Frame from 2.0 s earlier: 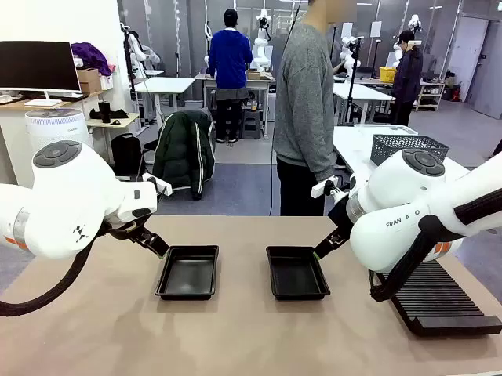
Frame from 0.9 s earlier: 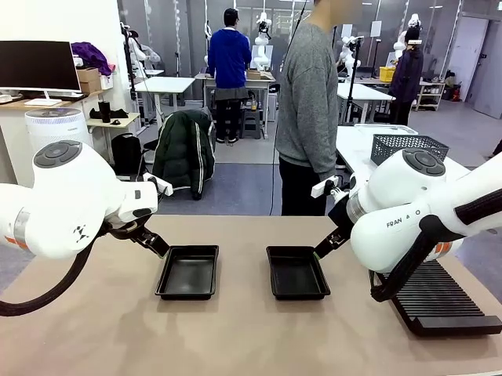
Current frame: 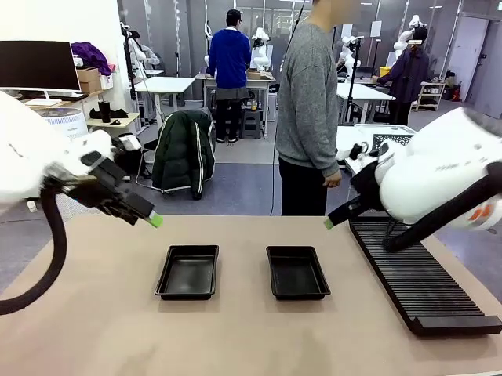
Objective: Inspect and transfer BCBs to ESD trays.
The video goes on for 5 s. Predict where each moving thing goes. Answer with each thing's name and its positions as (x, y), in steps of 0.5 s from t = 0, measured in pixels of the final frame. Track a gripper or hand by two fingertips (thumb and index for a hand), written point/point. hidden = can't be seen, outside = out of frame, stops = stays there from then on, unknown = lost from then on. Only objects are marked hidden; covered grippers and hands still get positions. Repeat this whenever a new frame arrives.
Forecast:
green circuit board: hidden hidden hidden hidden hidden hidden hidden (398, 113) (383, 117) (378, 116) (378, 114)
hand on the left: (340, 180)/(337, 186) (374, 132)/(370, 140) (413, 134)/(415, 139) (415, 146)/(420, 148) (413, 150)/(419, 152) (412, 143)/(418, 144) (411, 123)/(416, 124) (407, 108)/(411, 109) (393, 113)/(395, 115) (387, 111)/(389, 115) (386, 108)/(389, 112)
hand on the right: outside outside outside outside outside outside outside outside (349, 122)/(344, 129) (364, 115)/(367, 119) (370, 111)/(376, 112)
robot's left gripper: (159, 225)/(137, 222) (135, 187)/(122, 199) (102, 173)/(102, 194) (60, 164)/(73, 191) (54, 166)/(70, 194) (50, 168)/(66, 195) stops
robot's right gripper: (351, 214)/(327, 225) (371, 204)/(357, 200) (398, 203)/(399, 183) (431, 217)/(440, 188) (453, 206)/(467, 174) (455, 197)/(475, 164) stops

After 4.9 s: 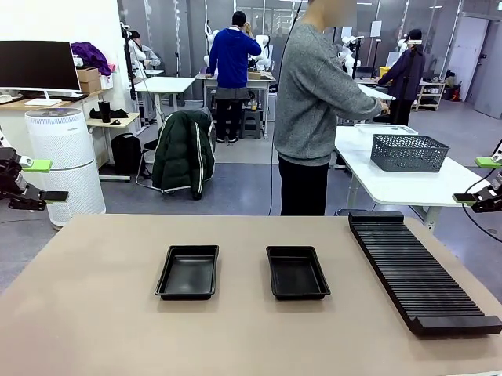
green circuit board: (377, 114) (379, 110) (380, 109) (380, 110) (381, 112) (381, 112) (381, 111) (381, 110) (381, 110) (382, 110) (386, 107)
hand on the left: (386, 109)/(388, 113) (387, 106)/(390, 110) (372, 122)/(369, 129) (367, 122)/(365, 128) (374, 117)/(373, 122) (380, 114)/(380, 118) (384, 112)/(385, 116) (389, 110)/(390, 115) (391, 109)/(391, 114) (388, 109)/(390, 116) (391, 108)/(394, 113)
hand on the right: (369, 112)/(374, 115) (374, 105)/(383, 100) (370, 109)/(386, 96) (371, 110)/(387, 96) (372, 109)/(381, 101) (373, 108)/(378, 104) (373, 107)/(378, 104) (373, 106)/(377, 104) (372, 106)/(376, 104) (374, 107)/(379, 105) (374, 104)/(380, 101)

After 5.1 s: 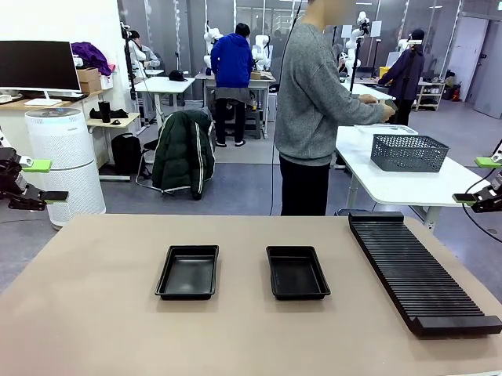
green circuit board: (387, 106) (387, 102) (384, 100) (384, 97) (385, 97) (384, 106) (381, 112) (376, 111) (372, 111) (353, 122) (369, 150)
hand on the left: (391, 108)/(395, 112) (391, 100)/(398, 106) (386, 101)/(391, 106) (368, 107)/(379, 117) (366, 109)/(370, 120) (373, 111)/(375, 118) (379, 113)/(379, 117) (380, 112)/(379, 118) (372, 112)/(370, 118) (349, 124)/(345, 130) (310, 149)/(305, 155)
hand on the right: (374, 103)/(380, 100) (372, 104)/(379, 101) (373, 104)/(385, 96) (372, 104)/(387, 92) (371, 105)/(388, 92) (374, 107)/(386, 100) (374, 108)/(381, 106) (370, 108)/(375, 107) (367, 109)/(373, 107) (354, 119)/(358, 122) (374, 141)/(376, 148)

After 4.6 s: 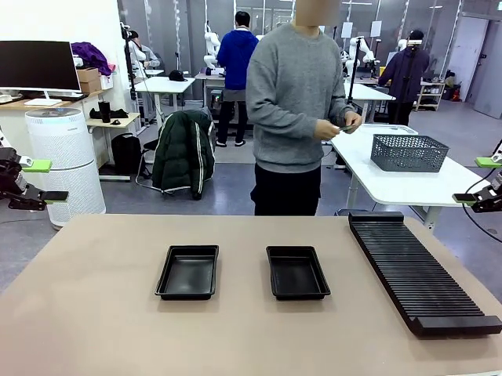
green circuit board: (344, 128) (375, 155) (406, 182) (411, 214) (411, 249) (412, 258) stops
hand on the left: (340, 129)/(336, 136) (303, 154)/(298, 159) (265, 179)/(260, 183) (260, 185)/(254, 189) (262, 186)/(255, 189) (257, 186)/(251, 190) (241, 201)/(236, 206) (240, 212)/(235, 218) (263, 207)/(258, 213) (293, 195)/(289, 199) (324, 182)/(321, 186)
hand on the right: (348, 124)/(351, 130) (380, 146)/(383, 152) (412, 168)/(415, 175) (417, 200)/(420, 207) (415, 235)/(418, 241) (412, 239)/(423, 253) (385, 196)/(395, 208) (344, 185)/(347, 194) (325, 179)/(326, 186) (319, 170)/(319, 175) (315, 162)/(314, 167)
robot's right gripper: (455, 198)/(476, 165) (455, 198)/(476, 165) (455, 198)/(476, 165) (455, 198)/(476, 165) (455, 198)/(476, 165) (455, 198)/(476, 165) (455, 198)/(476, 165) (454, 187)/(471, 156) (459, 182)/(463, 161) (468, 187)/(479, 190) (455, 183)/(477, 205)

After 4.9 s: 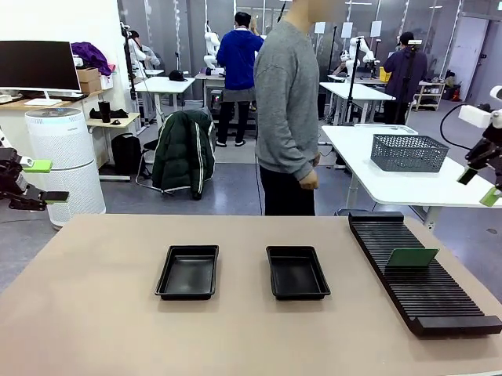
green circuit board: hidden hidden hidden hidden hidden hidden (410, 120) (399, 107) (393, 108) (390, 107) (389, 107)
hand on the left: (317, 185)/(313, 189) (352, 171)/(352, 174) (387, 157)/(390, 159) (414, 146)/(421, 147) (412, 148)/(418, 150) (416, 139)/(422, 139) (418, 115)/(423, 115) (406, 103)/(410, 105) (400, 104)/(404, 108) (395, 104)/(399, 109) (394, 102)/(400, 106)
hand on the right: (315, 162)/(314, 167) outside outside outside outside outside outside outside outside (380, 98)/(388, 93) (384, 102)/(395, 97)
robot's right gripper: (461, 184)/(483, 204) (445, 188)/(468, 212) (453, 194)/(476, 218) (450, 194)/(474, 218) (431, 207)/(451, 232) (417, 223)/(434, 249) (410, 236)/(425, 263) (408, 242)/(422, 268) (410, 246)/(420, 265) (411, 250)/(417, 263) (412, 254)/(416, 260)

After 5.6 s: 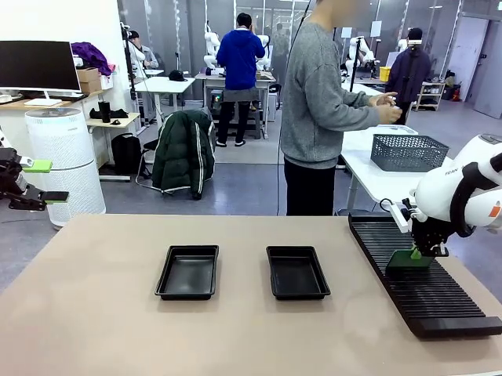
green circuit board: (412, 258) (412, 258) (413, 256) (428, 227) (452, 192) (465, 163) (471, 151) (477, 138) (478, 132) (429, 143) (366, 158)
hand on the left: (395, 107)/(402, 111) (372, 125)/(370, 129) (377, 119)/(376, 125) (390, 116)/(388, 121) (397, 116)/(395, 121) (402, 114)/(400, 120) (402, 114)/(401, 119) (403, 114)/(401, 119) (398, 112)/(399, 118) (391, 110)/(393, 116) (385, 109)/(388, 114)
hand on the right: (385, 105)/(397, 94) (383, 111)/(402, 96) (384, 113)/(403, 98) (388, 111)/(402, 102) (391, 111)/(398, 111) (390, 109)/(394, 108) (389, 109)/(394, 108) (388, 109)/(393, 109) (387, 105)/(393, 105) (382, 104)/(389, 102) (376, 105)/(382, 103)
robot's right gripper: (414, 256)/(414, 256) (414, 255)/(414, 256) (415, 252)/(415, 253) (428, 223)/(428, 224) (455, 186)/(455, 186) (469, 152)/(470, 153) (481, 126)/(482, 126) (481, 126)/(481, 126) (481, 126)/(481, 126) (445, 131)/(445, 131) (354, 157)/(354, 157)

